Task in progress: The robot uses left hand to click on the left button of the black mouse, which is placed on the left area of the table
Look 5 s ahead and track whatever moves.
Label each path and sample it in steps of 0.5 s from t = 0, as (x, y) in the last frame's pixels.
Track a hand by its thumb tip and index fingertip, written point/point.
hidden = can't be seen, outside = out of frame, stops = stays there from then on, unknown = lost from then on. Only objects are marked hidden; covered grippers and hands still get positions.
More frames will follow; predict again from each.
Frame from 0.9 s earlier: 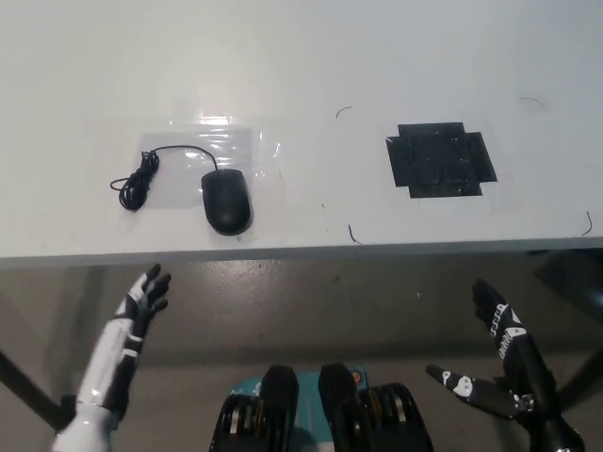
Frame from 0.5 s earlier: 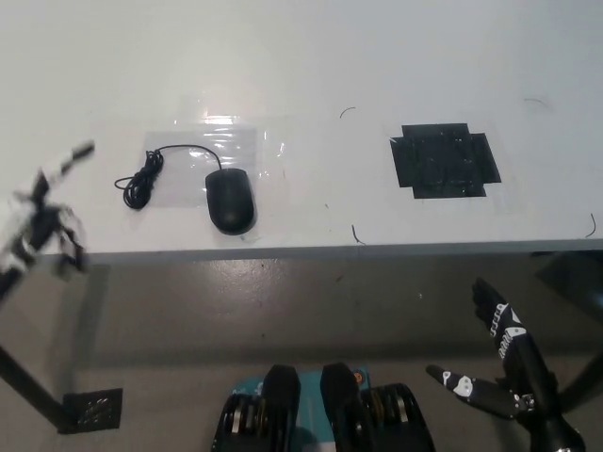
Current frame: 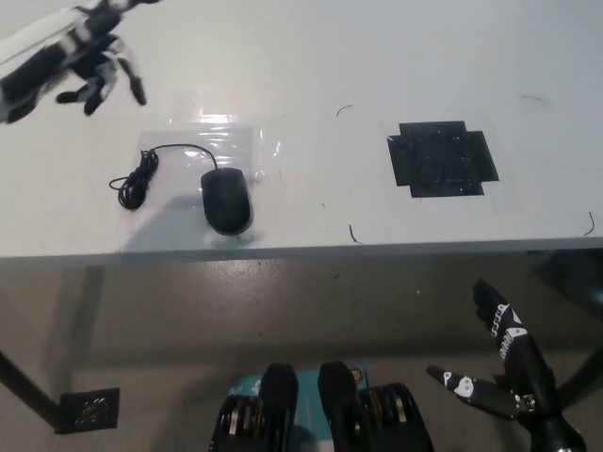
left robot hand: (158, 0)/(143, 103) (165, 12)/(155, 81) (177, 48)/(158, 100) (212, 87)/(184, 145) (238, 107)/(206, 151) (248, 118)/(213, 157) (250, 138)/(212, 178) (253, 144)/(213, 185) outside (236, 87)/(216, 148) outside
right robot hand: (430, 369)/(480, 281) (432, 361)/(483, 270) (434, 353)/(486, 261) (438, 350)/(487, 254) (438, 348)/(487, 252) (438, 347)/(487, 251) (438, 347)/(487, 251) (438, 348)/(488, 252) (438, 354)/(489, 260) (436, 366)/(486, 277) (436, 390)/(484, 304)

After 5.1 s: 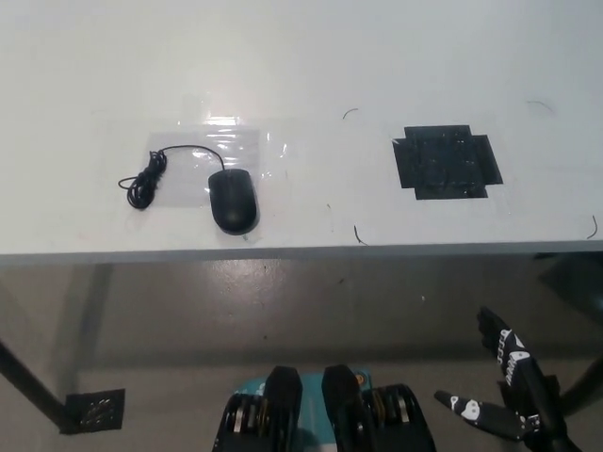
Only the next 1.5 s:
left robot hand: outside (251, 406)/(254, 419) (204, 362)/(214, 373) (200, 353)/(208, 363)
right robot hand: (436, 395)/(483, 309) (436, 412)/(481, 325) (427, 416)/(468, 326) (426, 417)/(466, 326)

